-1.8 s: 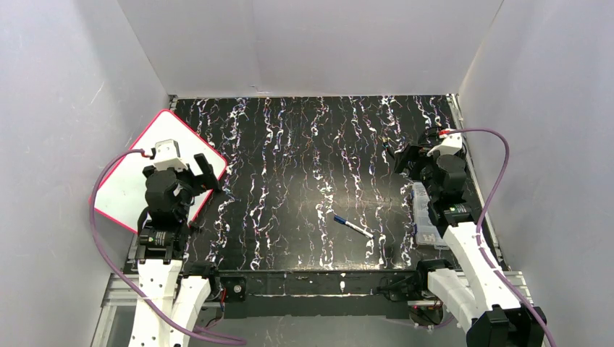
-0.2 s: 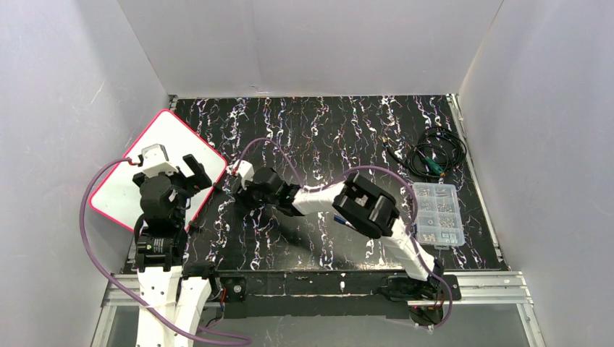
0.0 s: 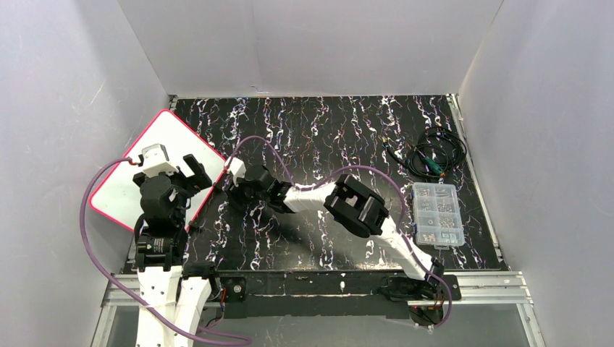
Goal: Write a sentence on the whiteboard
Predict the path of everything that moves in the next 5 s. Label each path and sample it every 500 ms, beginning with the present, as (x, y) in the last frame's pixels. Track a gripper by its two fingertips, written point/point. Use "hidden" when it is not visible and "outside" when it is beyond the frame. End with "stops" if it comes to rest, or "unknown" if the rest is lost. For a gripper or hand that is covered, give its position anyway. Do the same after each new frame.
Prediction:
red-framed whiteboard: (159, 180) (159, 180) (158, 181) (180, 183) (225, 176) (258, 165) (286, 154) (293, 154) stops
robot's left gripper: (168, 175)/(200, 163) (168, 175)/(200, 163) (168, 175)/(200, 163) (171, 175)/(203, 164) (194, 167)/(226, 165) (209, 164)/(239, 168) (216, 165)/(244, 171) (226, 166)/(253, 172) (255, 170)/(277, 183) (303, 170)/(317, 191) (331, 201)/(336, 215)
robot's right gripper: (227, 199)/(234, 188) (216, 195)/(222, 185) (213, 192)/(216, 187) (231, 194)/(232, 192) (272, 196)/(273, 195) (308, 188)/(310, 187) (322, 188)/(324, 187) (331, 193)/(348, 189) (340, 177)/(365, 173) (373, 159)/(397, 163) (378, 157)/(400, 162)

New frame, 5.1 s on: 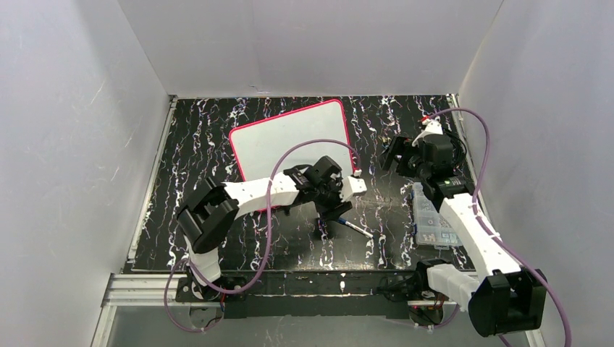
white marker pen: (354, 227) (353, 228) (349, 230) (344, 228) (337, 225) (332, 225) (332, 224) (332, 224) (331, 222) (327, 207) (323, 200)
blue marker cap: (340, 220) hidden hidden hidden hidden hidden hidden hidden hidden (307, 211) (304, 203)
robot's left gripper: (334, 207)/(337, 219) (338, 220)/(340, 228) (338, 230)/(339, 232) (329, 230)/(329, 232) (318, 228)/(319, 230) (317, 228)/(317, 230) (316, 227)/(317, 229) (316, 228)/(316, 230) (314, 223)/(316, 233) (296, 197)/(308, 212) (300, 198)/(307, 205)
robot's right gripper: (379, 157)/(402, 161) (386, 159)/(410, 163) (388, 163)/(413, 167) (364, 186)/(382, 185) (354, 212)/(360, 213) (338, 222)/(342, 222) (334, 223)/(336, 222) (333, 225)/(334, 225) (332, 225)/(333, 225) (328, 207)/(328, 207) (326, 201)/(326, 201)

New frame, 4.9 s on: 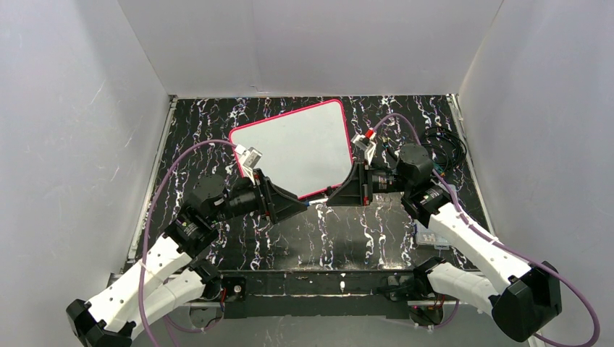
white marker pen: (323, 200) (322, 199) (322, 200) (321, 201) (332, 188) (344, 174) (349, 171) (349, 173) (347, 174) stops
blue marker cap: (304, 203) (303, 203) (303, 204) (302, 206) (274, 189) (254, 176) hidden hidden hidden hidden (244, 212)
robot's left gripper: (299, 197)/(307, 205) (305, 205)/(307, 207) (304, 206)/(305, 208) (303, 207)/(304, 208) (293, 206)/(293, 207) (239, 176)/(241, 176) (228, 200)/(231, 199) (231, 202)/(233, 201) (223, 211)/(239, 200) (215, 182)/(235, 169) (228, 148)/(241, 142)
robot's right gripper: (326, 201)/(326, 201) (326, 200)/(326, 200) (326, 201)/(326, 201) (327, 202)/(326, 201) (341, 194)/(341, 193) (352, 176)/(353, 175) (356, 174)/(357, 173) (355, 175)/(356, 175) (354, 175)/(355, 174) (355, 172)/(356, 172) (349, 175)/(349, 175)

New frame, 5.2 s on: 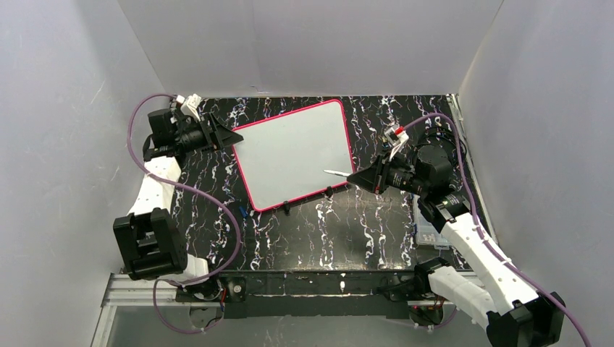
white marker pen: (342, 174) (340, 177) (330, 178) (312, 178) (297, 169) (283, 162) (275, 160) (273, 162) (273, 163) (277, 166) (279, 168)
robot's left gripper: (232, 140)/(242, 137) (241, 136)/(242, 136) (246, 153)/(247, 153) (252, 158)/(253, 159) stops
robot's right gripper: (348, 176)/(349, 176) (345, 179)/(346, 178) (334, 180)/(335, 179) (316, 180)/(317, 180) (296, 165)/(297, 164) (281, 161)/(282, 160) (279, 159)/(281, 158) (275, 163)/(276, 162) (280, 163)/(281, 163) (283, 168)/(284, 168) (280, 174)/(281, 173)

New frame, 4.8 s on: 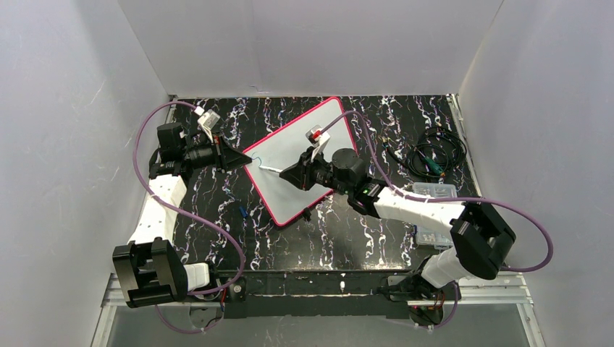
white marker pen: (277, 171) (281, 165) (283, 161) (284, 160) (284, 160) (283, 160) (282, 160) (285, 163) (288, 164) stops
robot's right gripper: (281, 172)/(282, 171) (284, 166)/(285, 165) (284, 166)/(285, 165) (286, 164)/(287, 163) (288, 161)/(289, 160) (284, 159)/(285, 158) (284, 160)/(285, 159) (289, 168)/(290, 167) (291, 166)/(292, 165) stops

